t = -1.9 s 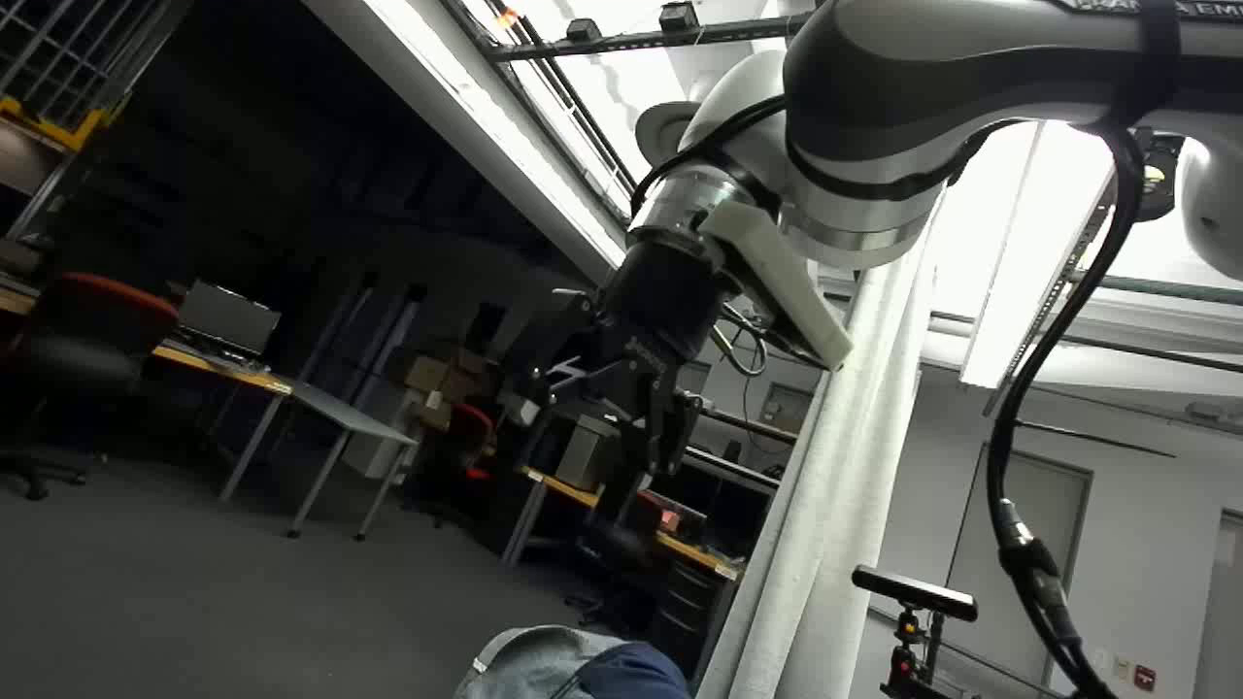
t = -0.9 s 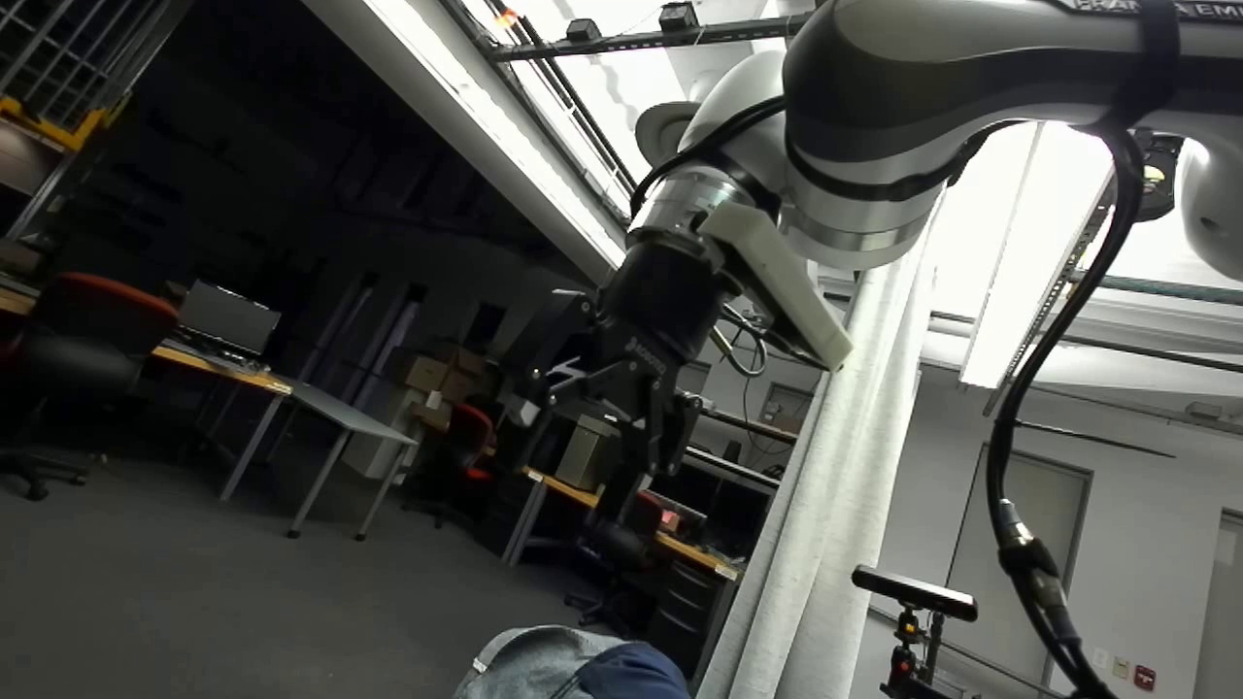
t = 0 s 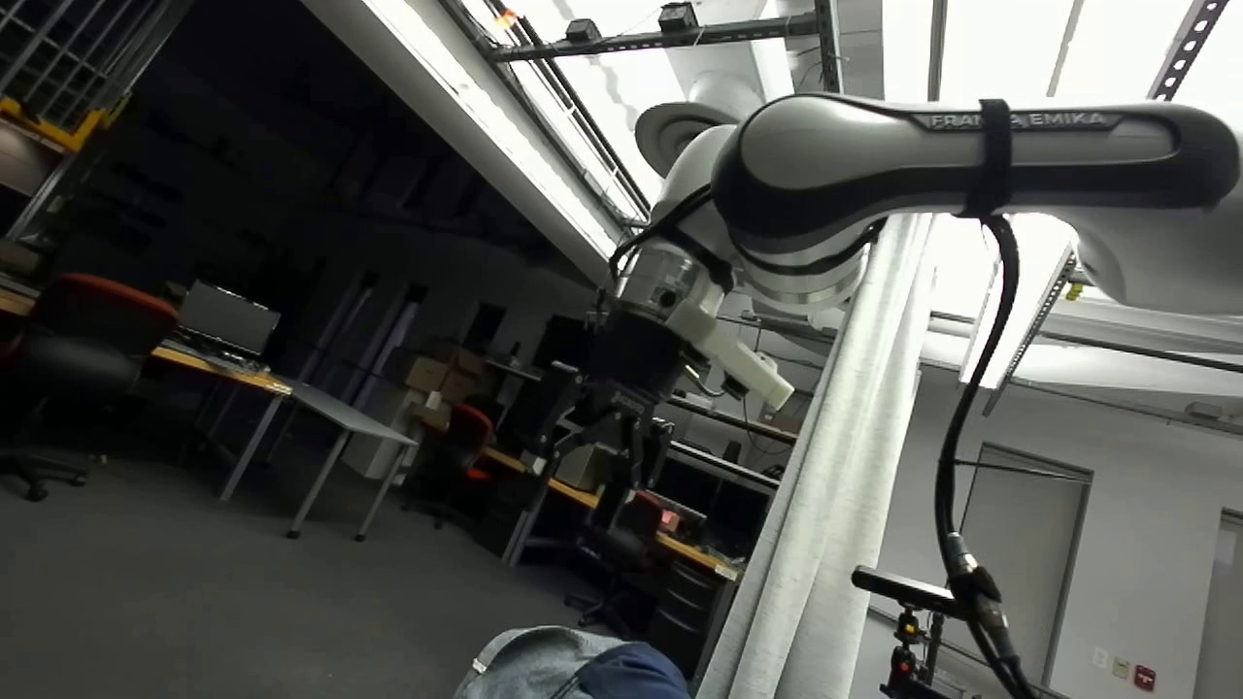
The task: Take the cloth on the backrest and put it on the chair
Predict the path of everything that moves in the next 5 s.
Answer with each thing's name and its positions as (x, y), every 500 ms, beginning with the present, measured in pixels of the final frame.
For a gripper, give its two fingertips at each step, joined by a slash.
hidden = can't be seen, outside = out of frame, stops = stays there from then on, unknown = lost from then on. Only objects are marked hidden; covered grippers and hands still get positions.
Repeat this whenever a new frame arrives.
gripper: (522, 478)/(614, 524) (537, 510)/(603, 528) (550, 532)/(595, 536) (562, 538)/(593, 551) (574, 544)/(591, 567) (576, 548)/(590, 573) (572, 577)/(580, 604) (573, 619)/(577, 648) (582, 649)/(586, 679) (595, 668)/(599, 692) (609, 675)/(613, 690)

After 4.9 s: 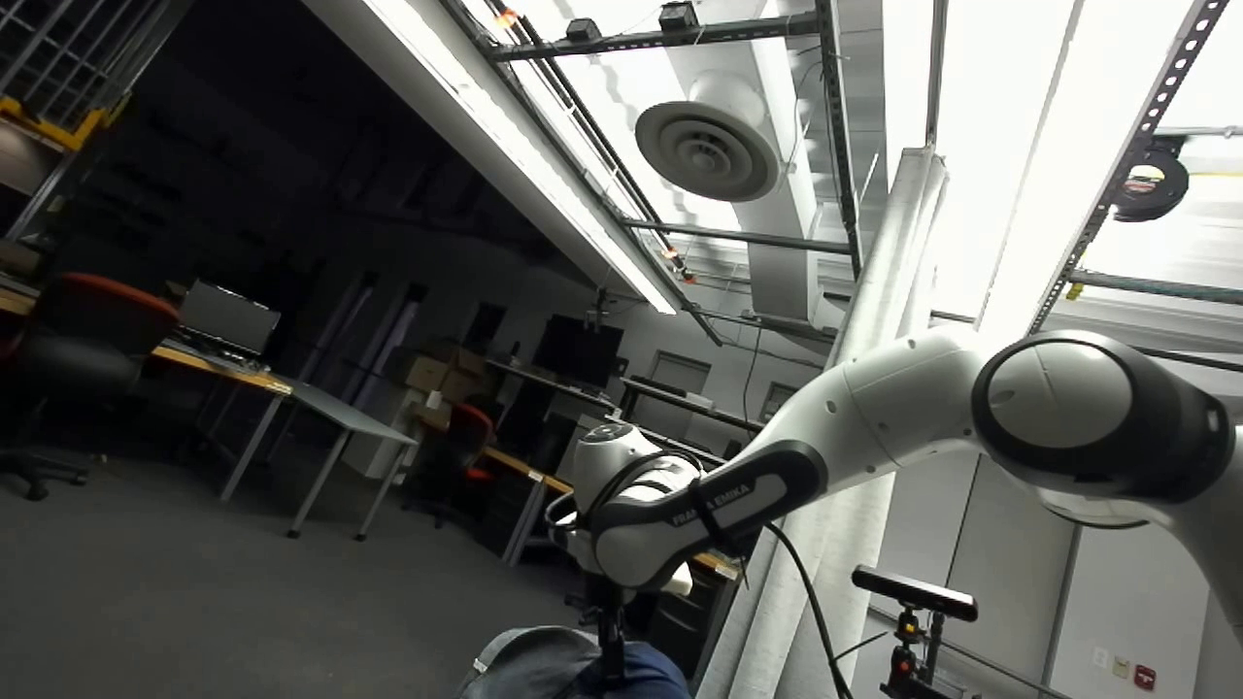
blue and grey cloth: (577, 670) (576, 669) (564, 648) (542, 627) (380, 601) (291, 598) hidden hidden hidden hidden hidden
gripper: (610, 678)/(614, 693) (601, 656)/(606, 664) (563, 592)/(569, 598) (520, 527)/(528, 531) (430, 455)/(440, 459) (401, 447)/(410, 451) (437, 481)/(451, 495) (473, 514)/(491, 539) (531, 522)/(550, 544) (584, 529)/(604, 549) (608, 540)/(629, 565)

